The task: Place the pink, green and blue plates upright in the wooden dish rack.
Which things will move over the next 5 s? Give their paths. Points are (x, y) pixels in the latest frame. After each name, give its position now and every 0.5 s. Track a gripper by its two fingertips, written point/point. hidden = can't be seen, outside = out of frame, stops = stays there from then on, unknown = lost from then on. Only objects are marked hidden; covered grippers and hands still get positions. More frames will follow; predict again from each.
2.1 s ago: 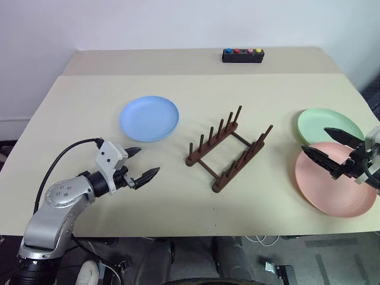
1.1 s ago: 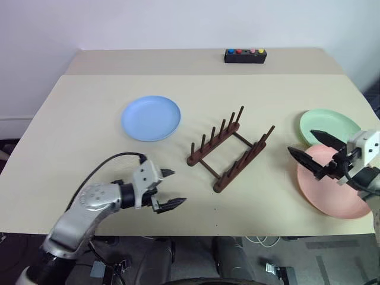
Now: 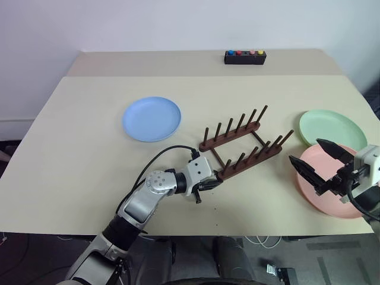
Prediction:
wooden dish rack: (243, 146) (234, 143) (241, 156) (254, 158) (255, 157) (255, 157) (255, 157) (255, 157) (255, 156) (253, 148) (252, 141)
left gripper: (220, 174)/(223, 181) (209, 169)/(211, 176) (205, 174)/(207, 184) (214, 174)/(215, 183) (216, 171)/(216, 184) (210, 170)/(210, 186) (206, 179)/(206, 188) (220, 192)/(221, 195) (221, 183)/(221, 186) (219, 172)/(220, 174) (217, 164)/(218, 166)
right gripper: (289, 156)/(316, 139) (286, 153)/(313, 136) (285, 154)/(312, 138) (290, 159)/(317, 143) (292, 159)/(319, 143) (301, 163)/(322, 150) (306, 176)/(316, 170) (284, 190)/(286, 188) (278, 182)/(280, 180) (275, 174)/(278, 172) (274, 167)/(276, 164)

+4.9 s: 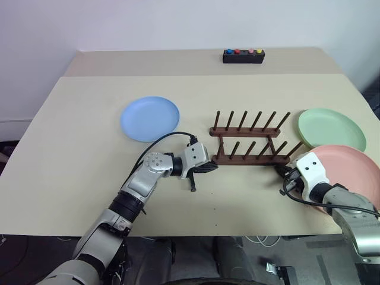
pink plate: (343, 182) (343, 186) (344, 189) (346, 192) (344, 195) (344, 194) (346, 190) (338, 138) (326, 72) (300, 72) (289, 86)
left gripper: (217, 164)/(218, 167) (216, 161)/(217, 164) (216, 159)/(216, 162) (198, 167)/(199, 170) (188, 155)/(188, 157) (201, 176)/(201, 178) (210, 186)/(211, 188) (214, 181)/(214, 183) (217, 177)/(217, 178) (213, 173)/(214, 175) (211, 172)/(212, 174)
right gripper: (274, 167)/(277, 165) (273, 164)/(275, 161) (271, 161)/(274, 159) (286, 170)/(287, 168) (284, 184)/(309, 164) (293, 200)/(320, 186) (313, 201)/(320, 193) (313, 152)/(321, 147) (309, 95)/(321, 90) (297, 90)/(309, 86) (293, 99)/(303, 96)

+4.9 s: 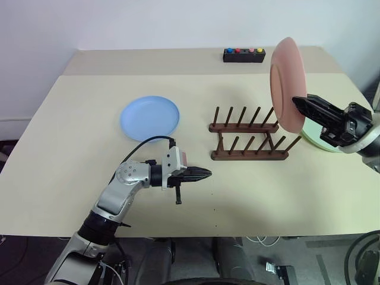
pink plate: (289, 85) (291, 90) (296, 94) (299, 99) (298, 114) (297, 118) stops
green plate: (332, 129) (332, 129) (332, 129) (332, 129) (332, 129) (330, 127) (334, 126) (346, 126) (354, 99) (299, 37) (270, 49)
left gripper: (211, 172)/(212, 174) (211, 172)/(211, 174) (211, 172)/(211, 174) (211, 172)/(211, 174) (211, 172)/(211, 174) (211, 172)/(211, 174) (211, 171)/(212, 173) (211, 171)/(211, 173) (210, 170)/(210, 172) (207, 165)/(207, 167) (202, 159)/(203, 162)
right gripper: (292, 99)/(303, 95) (295, 101)/(305, 98) (301, 103)/(311, 101) (307, 105)/(316, 104) (311, 107)/(321, 102) (315, 136)/(336, 122) (316, 149)/(337, 133) (326, 148)/(337, 138) (332, 129)/(338, 124) (287, 80)/(298, 74) (264, 84)/(277, 79)

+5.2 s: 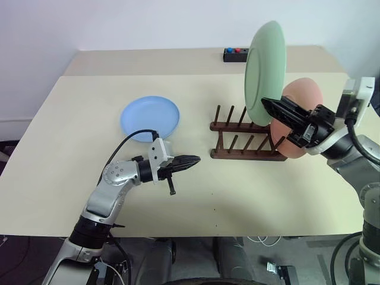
green plate: (265, 74) (267, 87) (266, 98) (265, 107) (265, 113) (265, 117) stops
blue plate: (150, 119) (150, 119) (150, 119) (150, 119) (150, 119) (150, 119) (150, 119) (150, 118) (148, 115) (154, 111) (174, 82)
left gripper: (200, 157)/(201, 160) (200, 156)/(201, 158) (201, 156)/(201, 158) (201, 156)/(202, 157) (201, 155)/(202, 157) (198, 151)/(200, 154) (165, 122)/(177, 132) (123, 114)/(137, 108) (122, 119)/(129, 117) (125, 108)/(128, 105) (141, 74)/(144, 72)
right gripper: (261, 100)/(273, 96) (263, 107)/(275, 105) (261, 112)/(276, 106) (260, 115)/(278, 105) (263, 114)/(283, 102) (270, 109)/(289, 93) (257, 104)/(278, 74) (216, 152)/(224, 125) (213, 153)/(222, 127) (216, 148)/(225, 119) (216, 123)/(227, 94)

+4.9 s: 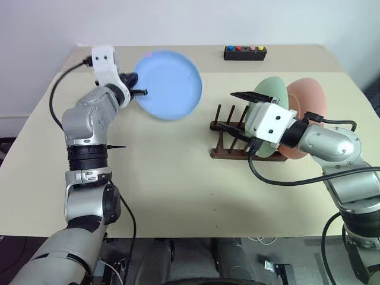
blue plate: (167, 85) (202, 70) (210, 73) (218, 75) (222, 42) (210, 43) (221, 70) (227, 84) (231, 90) (231, 95) (232, 109)
left gripper: (135, 78)/(138, 76) (165, 57)/(168, 55) (158, 41)/(173, 35) (150, 24)/(177, 16) (101, 43)/(131, 36) (136, 93)/(159, 101) (167, 120)/(185, 140) (174, 125)/(191, 147) stops
right gripper: (218, 123)/(230, 94) (208, 123)/(215, 94) (209, 120)/(213, 102) (210, 118)/(210, 111) (207, 86)/(211, 81) (201, 76)/(212, 71) (216, 83)/(227, 80) (223, 89)/(234, 87) (226, 91)/(238, 90) (228, 94)/(239, 94) (224, 96)/(241, 94)

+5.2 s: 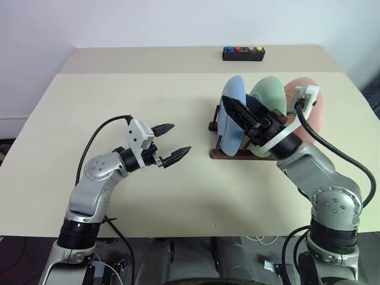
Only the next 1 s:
left gripper: (175, 125)/(191, 147) (176, 125)/(192, 147) (161, 119)/(178, 139)
right gripper: (222, 96)/(242, 93) (224, 104)/(248, 88) (299, 107)/(330, 87)

